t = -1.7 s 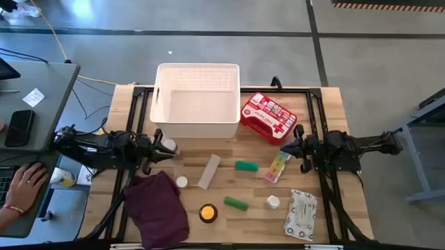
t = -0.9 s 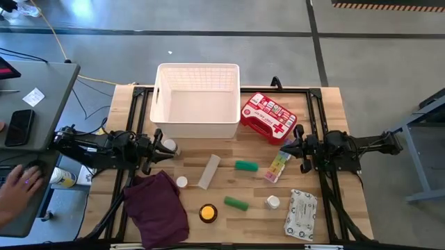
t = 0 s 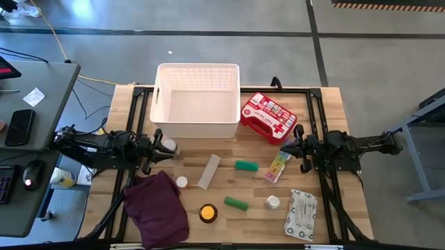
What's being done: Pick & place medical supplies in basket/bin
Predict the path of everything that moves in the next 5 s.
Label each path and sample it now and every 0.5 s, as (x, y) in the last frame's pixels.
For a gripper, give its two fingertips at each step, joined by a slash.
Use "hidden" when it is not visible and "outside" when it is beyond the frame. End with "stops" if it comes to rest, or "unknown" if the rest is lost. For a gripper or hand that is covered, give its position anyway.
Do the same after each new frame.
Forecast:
robot's left gripper: (175, 155)/(174, 158) (175, 155)/(174, 158) (175, 149)/(174, 153) (164, 124)/(163, 128) (175, 115)/(175, 119) (191, 117)/(190, 120) (192, 110)/(191, 112) (167, 110)/(170, 112) (172, 133)/(182, 139) (161, 149)/(179, 154) (156, 146)/(174, 149)
robot's right gripper: (280, 149)/(280, 149) (280, 149)/(280, 149) (280, 149)/(280, 149) (280, 149)/(280, 149) (284, 144)/(284, 144) (299, 121)/(299, 121) (293, 107)/(293, 107) (267, 104)/(267, 103) (258, 124)/(258, 121) (279, 141)/(275, 136) (286, 140)/(283, 135)

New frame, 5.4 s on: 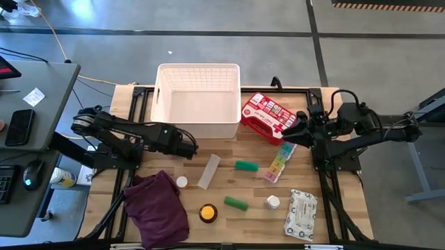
pill bottle with white cap and label: (172, 149) (172, 149) (172, 149) (172, 149) (172, 149) (172, 149) (177, 154) (183, 149) (189, 123) (196, 96) (187, 86)
robot's left gripper: (160, 145)/(178, 147) (160, 140)/(177, 143) (161, 147)/(178, 149) (160, 143)/(177, 146) (163, 143)/(176, 145) (164, 146)/(175, 147) (169, 148)/(180, 150) (181, 153)/(192, 156) (190, 129)/(201, 134) (184, 86)/(196, 92) (179, 78)/(188, 85)
robot's right gripper: (283, 138)/(280, 133) (282, 137)/(280, 133) (282, 137)/(280, 133) (281, 134)/(280, 129) (281, 132)/(280, 128) (280, 134)/(280, 129) (281, 136)/(280, 131) (281, 138)/(280, 133) (281, 138)/(280, 134) (281, 114)/(282, 110) (275, 108)/(278, 105)

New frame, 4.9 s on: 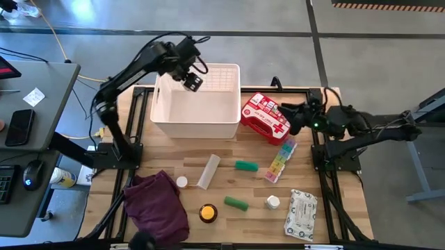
pill bottle with white cap and label: (187, 83) (185, 95) (181, 92) (182, 96) (182, 98) (182, 98) (181, 97) (177, 95) stops
robot's left gripper: (181, 75)/(191, 82) (179, 86)/(188, 92) (177, 84)/(186, 90) (174, 87)/(185, 93) (187, 92)/(194, 97) (193, 101)/(194, 101) (187, 98)/(188, 99) (181, 92)/(181, 92) (184, 89)/(187, 92) (197, 79)/(201, 82) (202, 83)/(205, 87)
robot's right gripper: (277, 107)/(280, 104) (268, 110)/(271, 108) (267, 112)/(270, 110) (266, 114)/(269, 111) (265, 116)/(268, 114) (265, 117)/(268, 115) (266, 116)/(269, 114) (266, 117)/(269, 114) (266, 117)/(269, 114) (267, 124)/(270, 121) (263, 135)/(266, 130)

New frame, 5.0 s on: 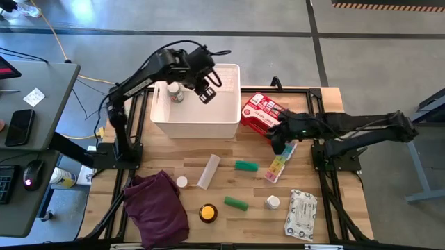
red first aid kit: (268, 118) (268, 118) (268, 118) (268, 118) (268, 118) (269, 118) (273, 120) (277, 119) (263, 100) (235, 68) (215, 69)
robot's left gripper: (202, 83)/(205, 87) (192, 76)/(195, 81) (182, 77)/(185, 83) (176, 76)/(178, 82) (186, 76)/(188, 82) (184, 74)/(186, 80) (183, 74)/(186, 78) (183, 68)/(186, 72) (186, 68)/(189, 72) (187, 62)/(190, 66) (165, 54)/(168, 59)
robot's right gripper: (263, 135)/(266, 130) (256, 131)/(259, 127) (256, 134)/(259, 129) (256, 128)/(261, 121) (253, 129)/(258, 123) (258, 134)/(263, 127) (267, 137)/(269, 134) (272, 134)/(273, 132) (278, 122)/(279, 120) (242, 87)/(243, 85) (205, 97)/(206, 95)

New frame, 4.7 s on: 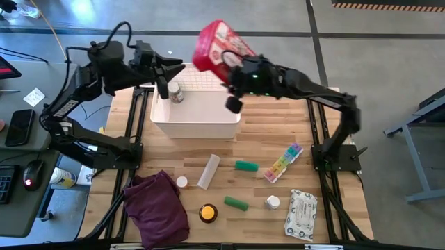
red first aid kit: (224, 55) (210, 78) (198, 95) (197, 91) (199, 88) (205, 89) (209, 98) (210, 101) (211, 101) (212, 101) (217, 102)
white plastic basket: (196, 101) (196, 101) (196, 101) (196, 102) (196, 102) (196, 101) (197, 101) (197, 101) (197, 101) (199, 101) (205, 101)
robot's left gripper: (182, 60)/(185, 65) (160, 54)/(163, 59) (157, 67)/(161, 70) (152, 66)/(155, 70) (151, 67)/(155, 70) (149, 64)/(153, 67) (154, 64)/(159, 66) (149, 70)/(154, 71) (152, 66)/(157, 66) stops
robot's right gripper: (221, 83)/(222, 81) (202, 106)/(202, 104) (203, 109)/(203, 107) (196, 109)/(196, 108) (202, 99)/(203, 97) (206, 105)/(206, 104) (210, 108)/(210, 106) (210, 109)/(211, 103) (212, 110)/(214, 103) (216, 111)/(218, 106) (223, 112)/(225, 107)

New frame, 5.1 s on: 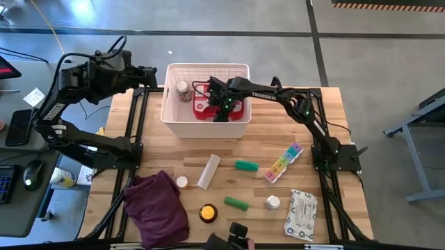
pill bottle with white cap and label: (184, 92) (193, 92) stops
red first aid kit: (218, 102) (228, 102) stops
white plastic basket: (207, 101) (218, 101) stops
robot's left gripper: (152, 68)/(156, 68) (151, 69)/(156, 69) (151, 68)/(155, 68) (151, 68)/(156, 69) (154, 71)/(158, 72) (155, 71)/(159, 72) (159, 74)/(164, 75) (162, 77)/(166, 78) (170, 87)/(174, 89) (173, 108)/(177, 111) (185, 124)/(189, 126)
robot's right gripper: (226, 113)/(228, 108) (239, 113)/(241, 109) (237, 113)/(239, 108) (234, 112)/(239, 104) (234, 115)/(239, 106) (231, 115)/(239, 107) (231, 114)/(239, 107) (227, 110)/(236, 104) (229, 92)/(236, 84) (241, 123)/(248, 112) (255, 137)/(260, 123)

